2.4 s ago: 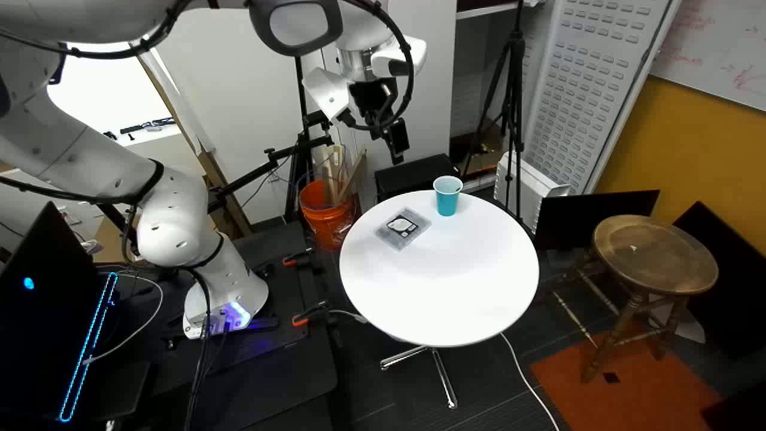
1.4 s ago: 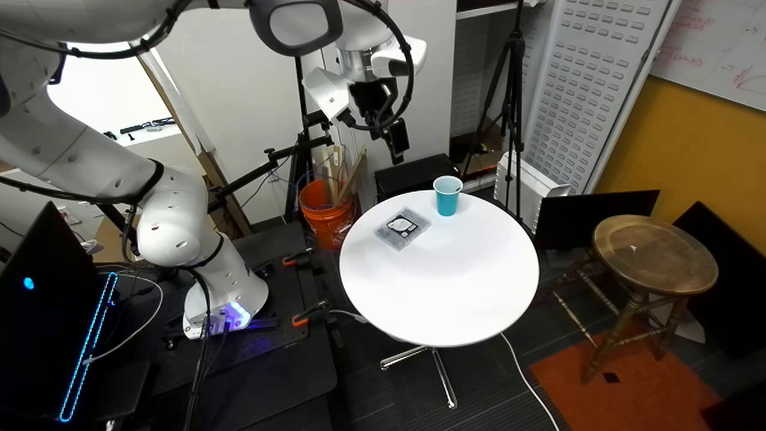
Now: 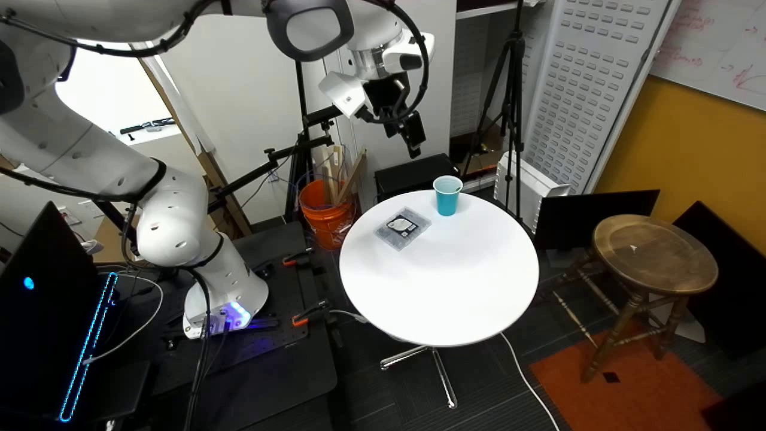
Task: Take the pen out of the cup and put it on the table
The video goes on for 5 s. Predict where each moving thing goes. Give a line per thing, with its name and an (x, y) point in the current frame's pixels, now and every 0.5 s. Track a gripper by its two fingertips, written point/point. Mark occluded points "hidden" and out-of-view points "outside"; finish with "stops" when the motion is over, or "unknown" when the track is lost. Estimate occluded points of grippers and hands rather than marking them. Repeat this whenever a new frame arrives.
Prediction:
gripper: (417, 155)/(394, 136) (444, 151)/(420, 138) (453, 159)/(430, 147) (457, 162)/(431, 155) (457, 157)/(428, 158) (456, 154)/(426, 162) (456, 158)/(427, 169) (451, 156)/(426, 168) (450, 156)/(427, 169) (457, 152)/(434, 167) (459, 153)/(440, 170)

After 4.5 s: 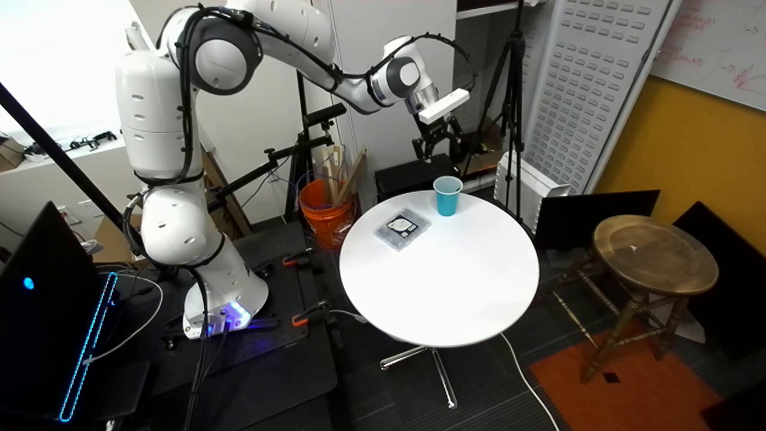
gripper: (458, 152)/(436, 167) (459, 154)/(440, 171) (451, 159)/(435, 173) (449, 170)/(434, 182) (446, 180)/(436, 188) (449, 177)/(440, 185) (453, 178)/(444, 187) (454, 183)/(445, 190) (454, 186)/(446, 194) (457, 188)/(450, 196) (462, 188)/(455, 196)

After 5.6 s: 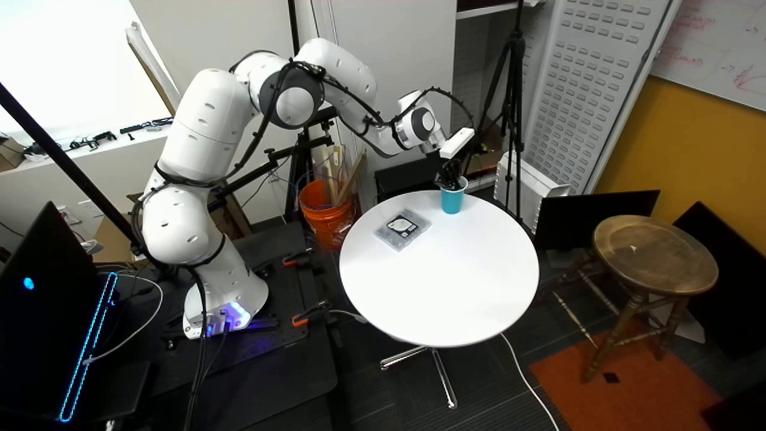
green pen: hidden hidden (460, 184) (464, 175) (472, 174) (479, 196) (477, 217) (474, 226) (474, 235) (472, 241) (471, 261)
gripper: (459, 191)/(458, 193) (459, 187)/(458, 189) (464, 177)/(462, 179) (466, 164)/(463, 166) (474, 163)/(471, 166) (483, 193)/(479, 195) (475, 216)/(471, 217) (469, 223)/(466, 225) (466, 234)/(463, 236) (468, 239)/(466, 240) (475, 235)/(461, 240)

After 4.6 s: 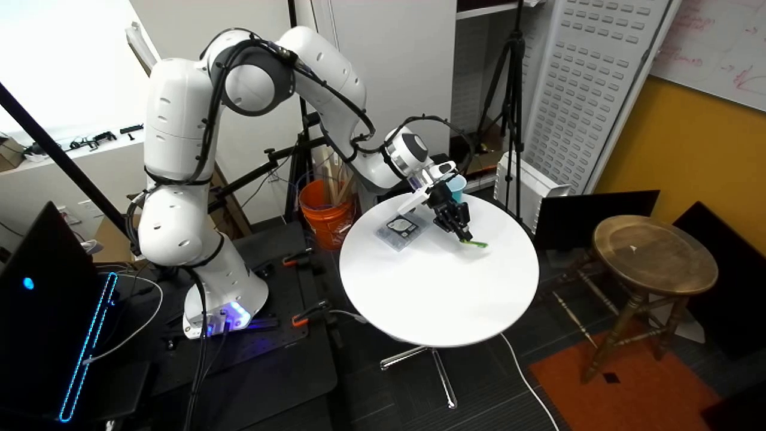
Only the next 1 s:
green pen: (472, 242) (470, 265) (468, 263)
gripper: (470, 239)/(465, 240) (476, 233)/(460, 239) (478, 222)/(458, 230)

